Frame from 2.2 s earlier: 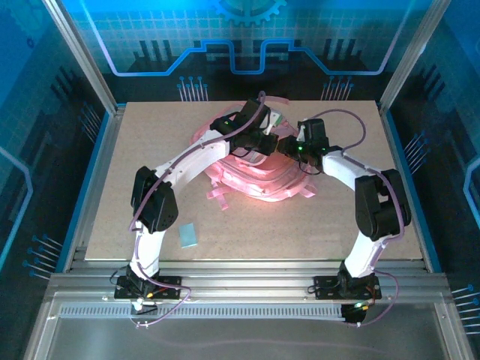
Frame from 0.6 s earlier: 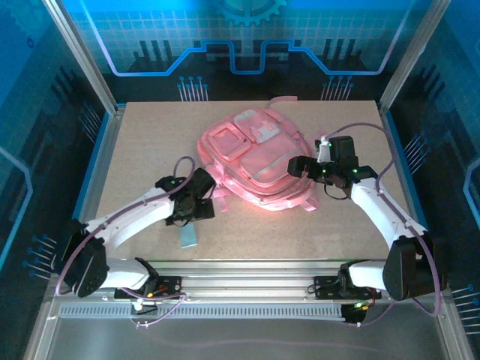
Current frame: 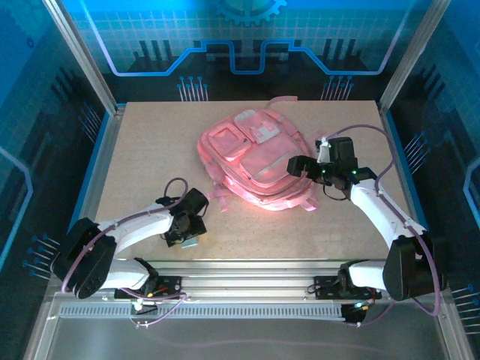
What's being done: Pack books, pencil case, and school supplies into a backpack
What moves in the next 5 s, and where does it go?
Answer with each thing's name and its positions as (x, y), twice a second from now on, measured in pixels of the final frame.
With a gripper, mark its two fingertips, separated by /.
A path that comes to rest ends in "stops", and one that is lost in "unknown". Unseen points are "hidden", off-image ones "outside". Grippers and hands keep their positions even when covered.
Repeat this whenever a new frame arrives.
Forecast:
small light blue notepad: (187, 235) (188, 233) (214, 184) (233, 158) (240, 160) (246, 163) (313, 158) (339, 159) (329, 163) (300, 165) (274, 163)
robot's left gripper: (176, 233)/(197, 227) (180, 231)/(191, 227) (205, 173)/(216, 166) (228, 152)/(236, 143) (238, 155)/(245, 146) (237, 159)/(248, 146) (265, 147)/(281, 151) (275, 161)/(291, 175) (281, 170)/(281, 170) (275, 150)/(275, 151) (275, 149)/(275, 149)
robot's right gripper: (292, 161)/(314, 169) (292, 160)/(314, 168) (268, 159)/(284, 164) (250, 163)/(260, 166) (244, 159)/(251, 161) (251, 159)/(252, 159) (316, 157)/(317, 158) (342, 161)/(342, 161) (336, 166)/(336, 167) (311, 165)/(311, 166) (274, 162)/(274, 162)

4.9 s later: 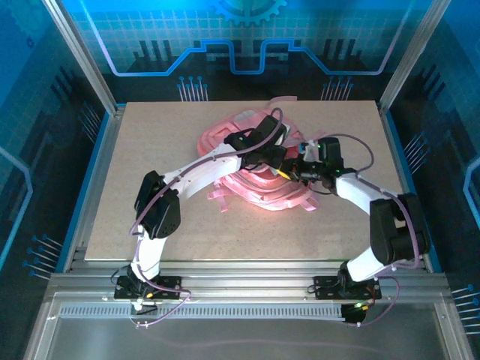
small light blue notepad: (277, 166) (281, 158) (286, 157) hidden (280, 163) (276, 163) (272, 164) hidden hidden hidden hidden
robot's left gripper: (276, 149)/(276, 149) (274, 148)/(274, 148) (274, 149)/(275, 149) (273, 148)/(273, 148) (273, 149)/(273, 149) (272, 148)/(272, 148) (271, 149)/(272, 149) (254, 147)/(273, 149) (228, 160)/(242, 155) (242, 161)/(243, 161) (250, 168)/(250, 168)
robot's right gripper: (278, 165)/(279, 165) (276, 158)/(282, 166) (290, 159)/(293, 161) (279, 151)/(285, 153) (280, 157)/(292, 158) (280, 157)/(288, 159) (275, 157)/(284, 161) (294, 161)/(310, 168) (294, 172)/(309, 183) (294, 166)/(307, 178) (294, 149)/(309, 160)

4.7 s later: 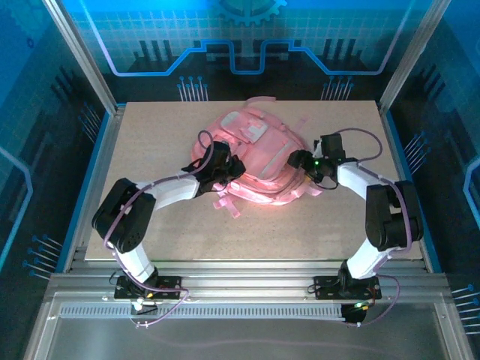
pink backpack: (252, 155) (258, 155) (261, 155) (261, 155) (262, 155) (263, 155) (262, 155) (260, 155) (255, 155) (252, 156) (249, 156)
robot's left gripper: (243, 165)/(243, 165) (256, 164)/(256, 164) (260, 161)/(260, 161) (260, 160)/(261, 160) (260, 160)/(260, 160) (261, 160)/(261, 160) (260, 161)/(260, 161) (258, 159)/(258, 159) (251, 159)/(251, 159) (225, 146)/(237, 139) (228, 166)/(235, 159)
robot's right gripper: (292, 158)/(305, 169) (300, 149)/(318, 159) (272, 168)/(294, 172) (269, 172)/(292, 176) (274, 171)/(297, 176) (276, 167)/(298, 171) (279, 175)/(292, 177) (292, 172)/(293, 172) (291, 175)/(292, 175) (254, 183)/(254, 183) (238, 184)/(239, 184)

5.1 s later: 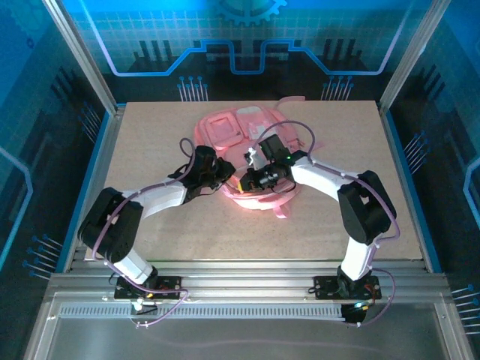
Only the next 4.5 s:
pink backpack: (249, 156) (248, 159) (243, 161) (238, 162) (240, 161) stops
robot's left gripper: (232, 166)/(233, 165) (226, 165)/(226, 165) (213, 163)/(214, 162) (189, 160)/(203, 146) (213, 179)/(215, 176) (218, 175)/(218, 174) (205, 172)/(222, 160) (148, 170)/(175, 163) (151, 167)/(177, 165) (147, 169)/(173, 166)
robot's right gripper: (240, 185)/(240, 185) (276, 180)/(276, 180) (281, 174)/(281, 174) (235, 189)/(235, 188) (233, 193)/(233, 193) (260, 180)/(261, 180) (269, 167)/(290, 163) (317, 175)/(339, 176) (317, 167)/(343, 168) (317, 164)/(343, 165)

